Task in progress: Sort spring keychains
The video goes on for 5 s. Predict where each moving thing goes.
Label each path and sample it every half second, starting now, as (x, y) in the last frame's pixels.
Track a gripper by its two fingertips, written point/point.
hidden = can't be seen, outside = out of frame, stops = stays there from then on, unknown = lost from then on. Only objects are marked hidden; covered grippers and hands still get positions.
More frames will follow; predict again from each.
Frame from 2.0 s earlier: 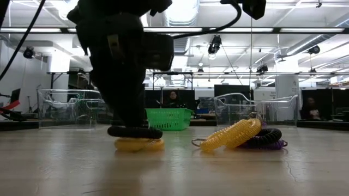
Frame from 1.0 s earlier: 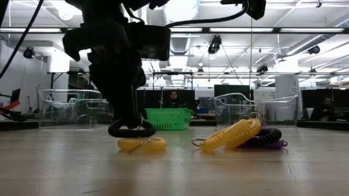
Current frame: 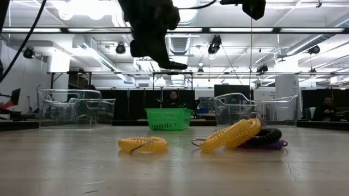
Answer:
black spring keychain: (173, 66) (167, 84) (166, 103) hidden hidden hidden hidden hidden hidden hidden hidden
yellow spring keychain: (143, 144) (143, 144) (143, 144) (143, 144) (143, 144) (143, 144) (143, 144) (143, 144) (143, 144) (143, 133) (132, 82)
robot's left gripper: (168, 66)/(168, 66) (164, 84)/(164, 84) (165, 101)/(166, 101) (162, 102)/(167, 100) (168, 92)/(172, 88) (167, 78)/(169, 71) (148, 113)/(147, 108) (148, 123)/(145, 118) (143, 151)/(140, 151) (134, 141)/(134, 141) (131, 75)/(131, 75)

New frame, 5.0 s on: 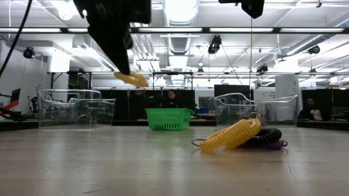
yellow spring keychain: (131, 79) (112, 58) (95, 71) (84, 103) (79, 114) (76, 125) stops
robot's left gripper: (129, 72)/(129, 72) (110, 53)/(110, 53) (94, 66)/(94, 66) (82, 99)/(82, 99) (79, 109)/(80, 109) (82, 93)/(88, 94) (111, 63)/(115, 60) (132, 47)/(135, 39) (144, 26)/(147, 14) (142, 10)/outside (141, 9)/outside
robot's right gripper: outside outside/(219, 0) outside/(219, 0) outside/(219, 0) outside/(219, 0) outside/(219, 0) outside/(218, 2) outside/(218, 2) outside outside (228, 38)/(213, 57)

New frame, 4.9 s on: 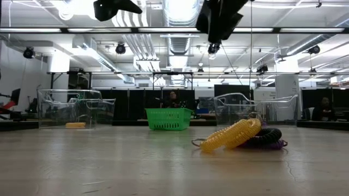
yellow spring keychain: (224, 136) (224, 136) (225, 136) (222, 109) (192, 48) hidden hidden hidden hidden hidden hidden
yellow spring keychain: (243, 133) (243, 133) (244, 133) (249, 133) stops
black spring keychain: (259, 137) (259, 137) (261, 137) (266, 136) stops
purple spring keychain: (262, 144) (262, 144) (264, 144) (268, 143) stops
robot's left gripper: (141, 9)/outside (140, 11)/outside (140, 11)/outside (140, 12)/(143, 0) (139, 14)/(141, 3) (137, 6)/outside outside outside outside outside outside
robot's right gripper: (223, 18)/(212, 40) (240, 102)/(220, 109) (239, 137)/(223, 137) (238, 108)/(238, 108) (198, 28)/(198, 28) outside outside outside outside outside outside

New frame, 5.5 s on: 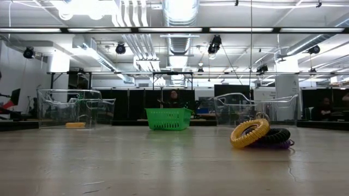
yellow spring keychain: hidden hidden (86, 82) (82, 102) (84, 120) (85, 123) stops
yellow spring keychain: (250, 133) (250, 133) (250, 133) (250, 133) (250, 133) (250, 133) (250, 133) (250, 133) (250, 133) (250, 133) (258, 131)
robot's left gripper: outside (105, 29)/(105, 29) (89, 71)/(89, 71) (82, 102)/(82, 102) (79, 104)/(85, 105) (98, 80)/(104, 80) (122, 39)/(126, 34) (123, 9)/(125, 0) outside outside outside
robot's right gripper: outside outside outside outside outside outside outside (178, 43)/(184, 52) (202, 88)/(205, 95) (225, 105)/(225, 109) (271, 134)/(261, 131)

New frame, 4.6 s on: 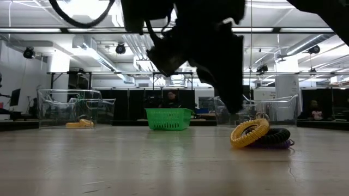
yellow spring keychain: (250, 133) (260, 131) (266, 129) (242, 104) (213, 50) (189, 26) (186, 28) (174, 19) (172, 19) (142, 40) (105, 65)
black spring keychain: (267, 136) (274, 138) (273, 138) (265, 139) stops
purple spring keychain: (269, 143) (267, 143) (263, 142) stops
robot's left gripper: outside outside outside outside outside outside (157, 10)/outside (170, 21)/(172, 10) (167, 21)/(168, 19) (141, 37)/(142, 36) (104, 61)/(104, 61)
robot's right gripper: (237, 113)/(235, 115) (272, 134)/(262, 131) (263, 129)/(262, 129) (241, 98)/(241, 98) (216, 43)/(216, 43) (199, 23)/(199, 23) (193, 24)/(193, 24) (183, 18)/(183, 18) (181, 16)/(182, 16) (173, 4)/(185, 14) outside/(182, 5)

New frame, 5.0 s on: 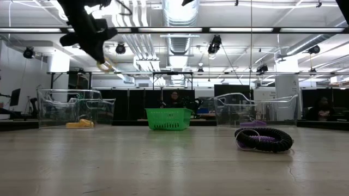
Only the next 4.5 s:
yellow spring keychain: (105, 65) (83, 95) (80, 109) (82, 120) stops
black spring keychain: (264, 139) (264, 139) (264, 139) (264, 139) (264, 139) (264, 139) (264, 139) (263, 140) (261, 143) (259, 147)
robot's left gripper: (104, 61)/(104, 61) (85, 91)/(85, 91) (82, 101)/(83, 101) (88, 89)/(97, 89) (107, 61)/(116, 58) (128, 15)/(134, 7) outside outside stops
robot's right gripper: outside/(182, 5) outside outside outside outside/(190, 8) (212, 42)/(222, 55) (226, 65)/(237, 79) (250, 102)/(258, 110) (261, 137)/(266, 137) (251, 119)/(251, 119)

